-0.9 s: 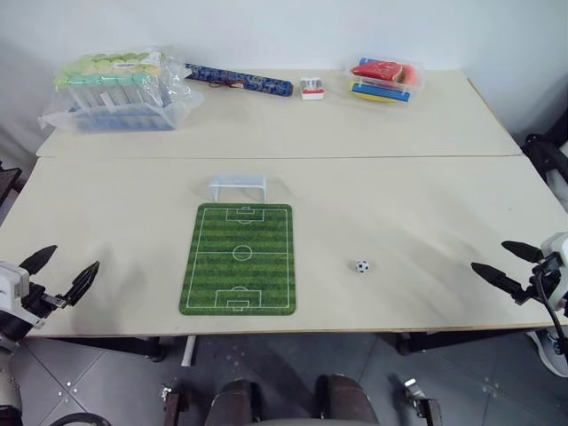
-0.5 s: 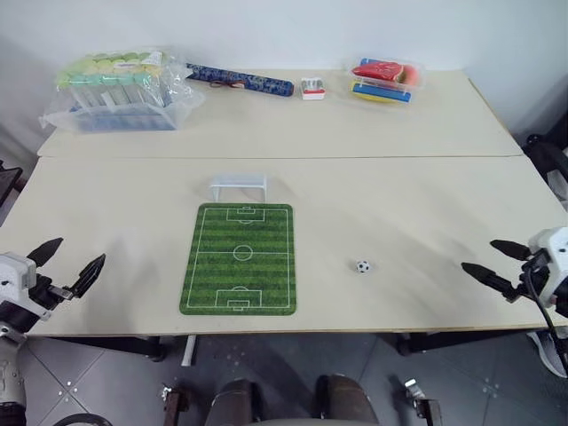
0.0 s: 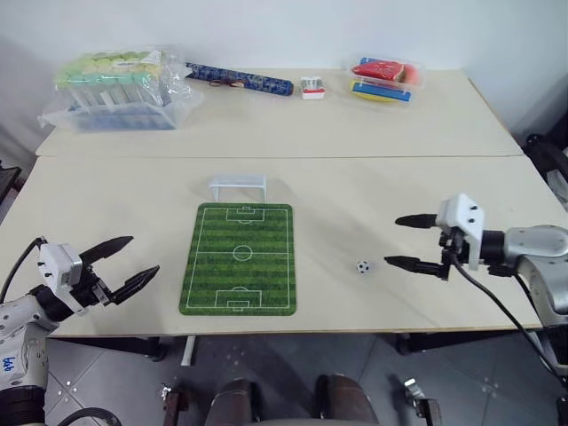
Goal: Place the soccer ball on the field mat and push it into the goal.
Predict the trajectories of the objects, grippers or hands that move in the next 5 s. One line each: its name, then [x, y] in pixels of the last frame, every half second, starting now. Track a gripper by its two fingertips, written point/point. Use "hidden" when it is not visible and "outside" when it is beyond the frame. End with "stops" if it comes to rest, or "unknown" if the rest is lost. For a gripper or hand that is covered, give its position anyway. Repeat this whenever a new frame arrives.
small black and white soccer ball: [362, 266] [362, 266] [358, 265] [330, 264] [288, 275] [247, 285] [235, 291] [235, 289] [235, 288] [226, 229] [216, 189]
left gripper: [134, 237]/[160, 265] [147, 265]/[162, 303] [145, 269]/[160, 308] [145, 269]/[160, 308] [147, 271]/[161, 311] [148, 273]/[163, 313] [150, 272]/[164, 312] [150, 271]/[163, 311] [150, 279]/[163, 320] [145, 264]/[161, 302] [138, 242]/[158, 275]
right gripper: [395, 222]/[384, 258] [361, 243]/[361, 280] [354, 254]/[354, 274] [324, 258]/[325, 272] [283, 268]/[284, 283] [242, 278]/[244, 294] [223, 277]/[227, 303] [211, 274]/[215, 298] [218, 306]/[218, 315] [234, 227]/[235, 232] [254, 159]/[255, 162]

